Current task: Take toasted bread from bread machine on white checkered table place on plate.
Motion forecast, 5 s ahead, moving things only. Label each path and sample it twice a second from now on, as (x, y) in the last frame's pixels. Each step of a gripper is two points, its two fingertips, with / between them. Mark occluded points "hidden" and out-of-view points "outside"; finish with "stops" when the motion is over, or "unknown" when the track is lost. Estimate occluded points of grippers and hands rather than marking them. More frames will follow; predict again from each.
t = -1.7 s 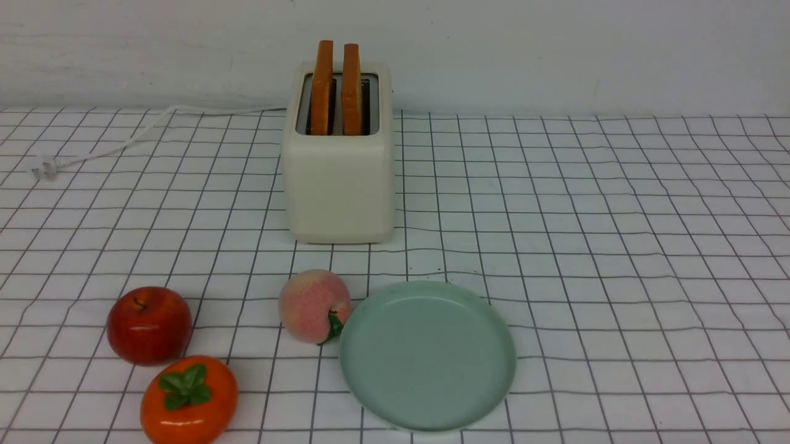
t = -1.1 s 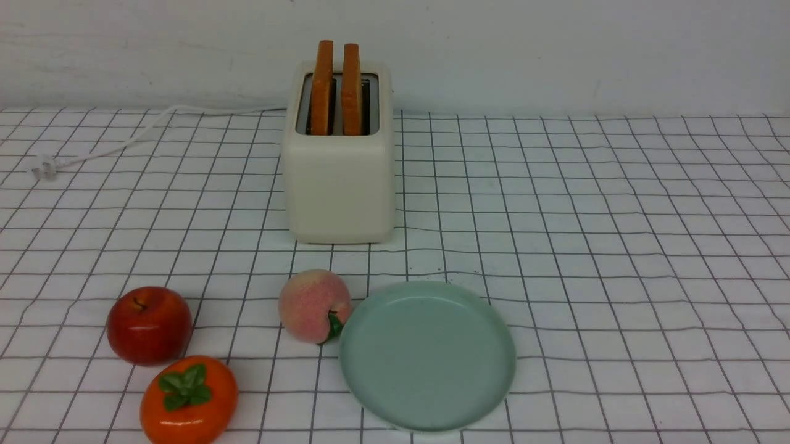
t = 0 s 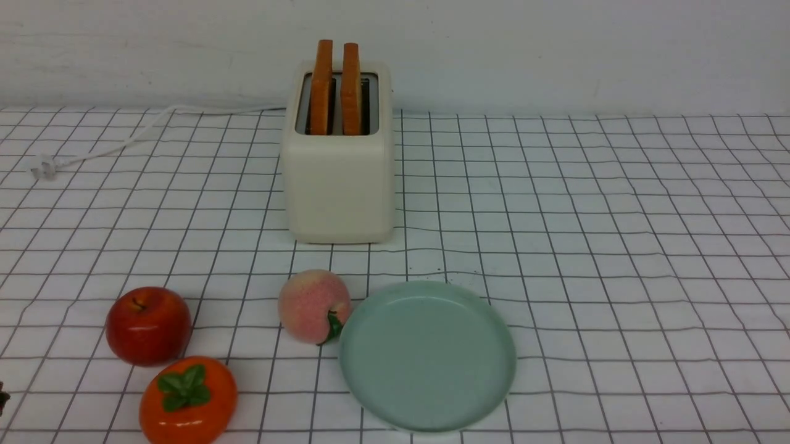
toasted bread slice: (321, 94) (321, 94) (321, 94) (321, 94) (321, 94) (321, 94) (321, 94) (323, 94) (325, 81) (323, 49) (375, 137)
robot's left gripper: outside (53, 195)/(53, 195) (282, 116)/(282, 116) (287, 109)/(326, 116) (294, 92)/(331, 97) (302, 104)/(338, 109) (305, 76)/(337, 82) (316, 87)/(344, 94) (328, 87)/(337, 90) outside (355, 112)/(366, 112)
robot's right gripper: outside outside outside outside (785, 101)/outside (784, 104)/outside (779, 113)/(787, 110) (776, 120)/(786, 117) (776, 121)/(786, 117) (775, 121)/(786, 116) (749, 216)/(755, 212)

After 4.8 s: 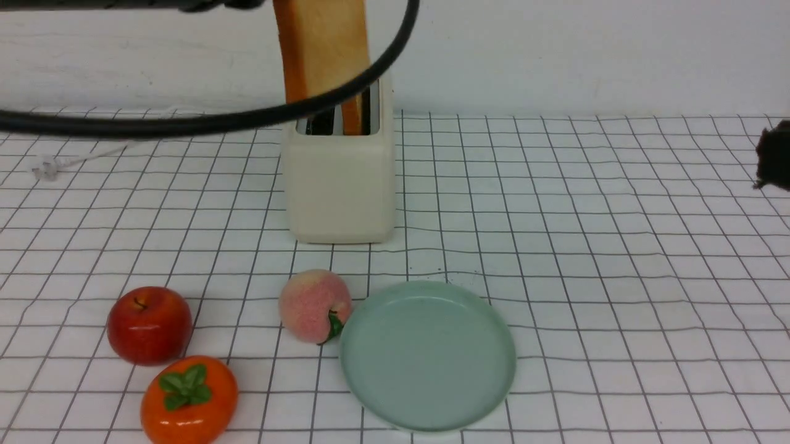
toasted bread slice: (323, 30) (453, 298) (442, 345) (432, 351) (422, 357) stops
toasted bread slice: (352, 95) (352, 95) (352, 95) (352, 95) (352, 95) (352, 95) (352, 94) (355, 94) (346, 50) (362, 113) (400, 267)
robot's left gripper: outside (421, 240)/(430, 239) (420, 299)/(429, 297) (367, 278)/(420, 281) (305, 144)/(310, 145) (87, 236)/(87, 236) (67, 321)/(67, 321) (66, 318)/(66, 318) (66, 318)/(66, 318) (67, 321)/(67, 321) (72, 340)/(72, 340)
robot's right gripper: (759, 154)/(769, 150) (754, 284)/(754, 284) (756, 307)/(757, 306) (756, 305)/(757, 304) (719, 268)/(720, 267) (450, 179)/(452, 178) (324, 97)/(377, 88) (352, 85)/(376, 81) (350, 58)/(361, 57) outside (475, 257)/(486, 255)

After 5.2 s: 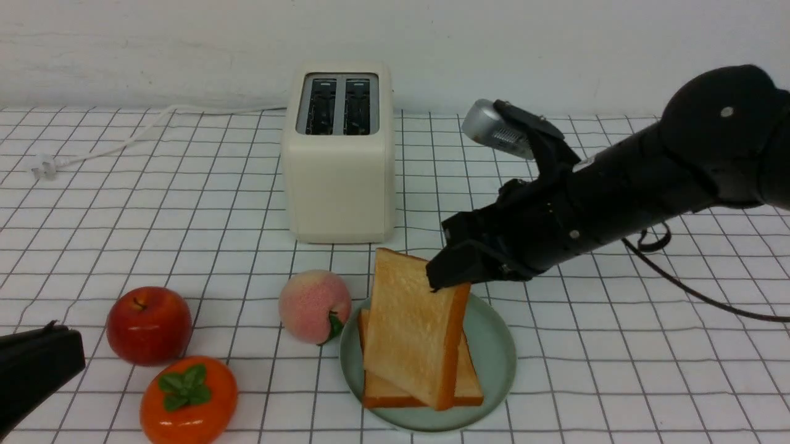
toasted bread slice: (416, 328) (417, 332) (429, 350) stops
robot's left gripper: (73, 345)/(73, 345) (75, 354)/(75, 354) (59, 307)/(59, 307) (18, 402)/(18, 402) outside outside outside outside (32, 442)/(36, 442) outside outside
robot's right gripper: (434, 275)/(443, 276) (440, 288)/(456, 292) (625, 247)/(646, 245) outside outside outside outside stops

